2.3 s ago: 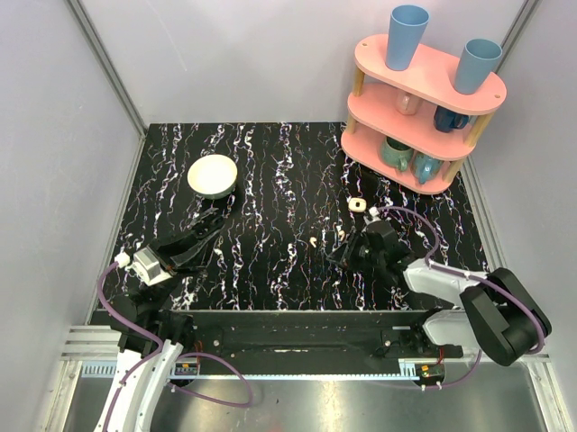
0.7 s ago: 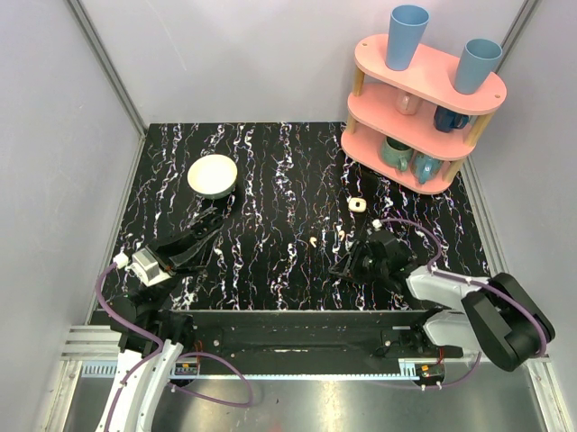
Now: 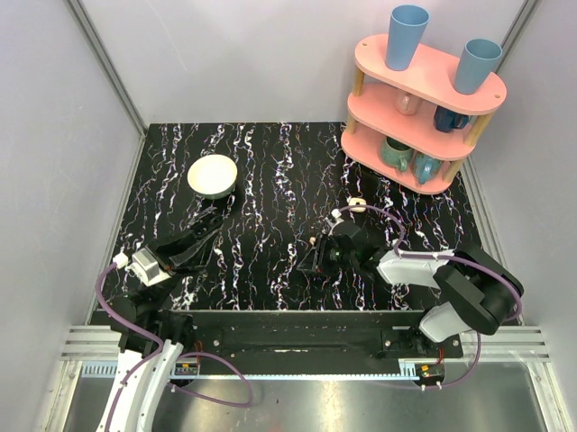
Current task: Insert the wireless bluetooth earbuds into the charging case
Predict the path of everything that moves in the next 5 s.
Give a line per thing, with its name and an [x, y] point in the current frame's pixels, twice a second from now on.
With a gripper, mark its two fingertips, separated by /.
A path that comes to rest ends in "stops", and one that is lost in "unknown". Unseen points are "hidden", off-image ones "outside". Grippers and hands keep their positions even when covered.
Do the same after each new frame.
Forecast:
right gripper: [298, 265]/[300, 270] [304, 256]/[305, 262] [311, 264]/[312, 271] [310, 265]/[311, 272] [310, 265]/[311, 272] [310, 263]/[311, 270] [310, 257]/[312, 264] [308, 250]/[309, 256] [304, 261]/[305, 268] [302, 258]/[303, 265] [299, 257]/[300, 264]

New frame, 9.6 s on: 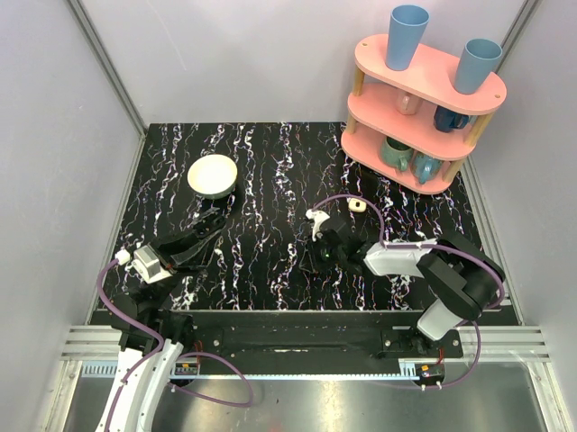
right gripper: [300, 265]/[302, 270] [300, 245]/[302, 250] [293, 220]/[296, 225] [291, 244]/[294, 252] [290, 250]/[293, 257] [289, 253]/[293, 261] [286, 256]/[290, 263] [284, 255]/[288, 263] [283, 254]/[288, 261] [292, 258]/[296, 264] [290, 242]/[292, 246]

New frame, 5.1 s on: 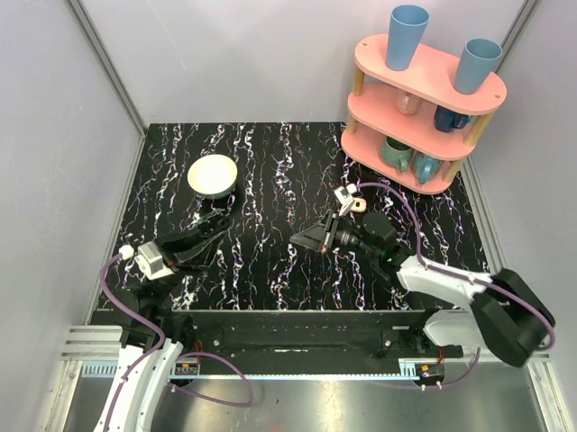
right gripper: [289, 238]/[291, 241] [301, 265]/[303, 270] [306, 265]/[308, 269] [312, 262]/[315, 267] [318, 259]/[321, 265] [324, 257]/[327, 263] [319, 260]/[322, 266] [317, 263]/[319, 270] [317, 265]/[320, 272] stops

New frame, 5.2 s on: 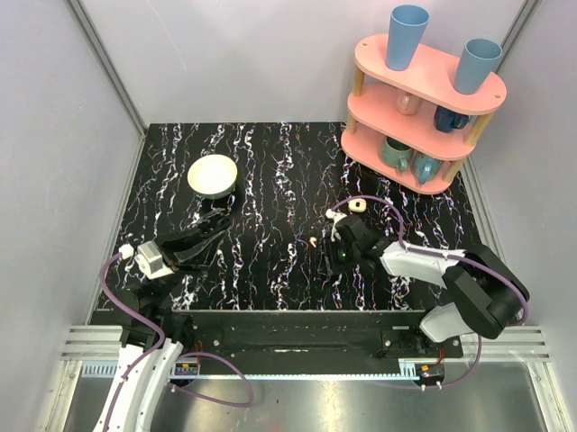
right gripper: [318, 268]/[322, 274] [325, 271]/[330, 277] [326, 274]/[331, 280] [319, 276]/[324, 282] [310, 277]/[315, 284] [306, 276]/[311, 283] [307, 274]/[311, 281] [309, 274]/[313, 280] [310, 274]/[315, 281] [309, 274]/[314, 282] [305, 270]/[309, 277]

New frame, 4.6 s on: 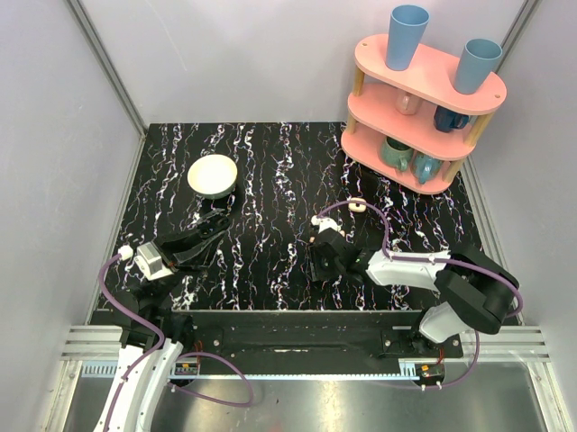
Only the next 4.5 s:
right gripper: [309, 274]/[314, 282] [304, 269]/[308, 276] [301, 267]/[305, 274] [302, 270]/[306, 278] [304, 274]/[309, 281] [300, 278]/[305, 284] [297, 281]/[301, 288] [297, 282]/[302, 289] [301, 274]/[306, 280] [299, 273]/[305, 279]

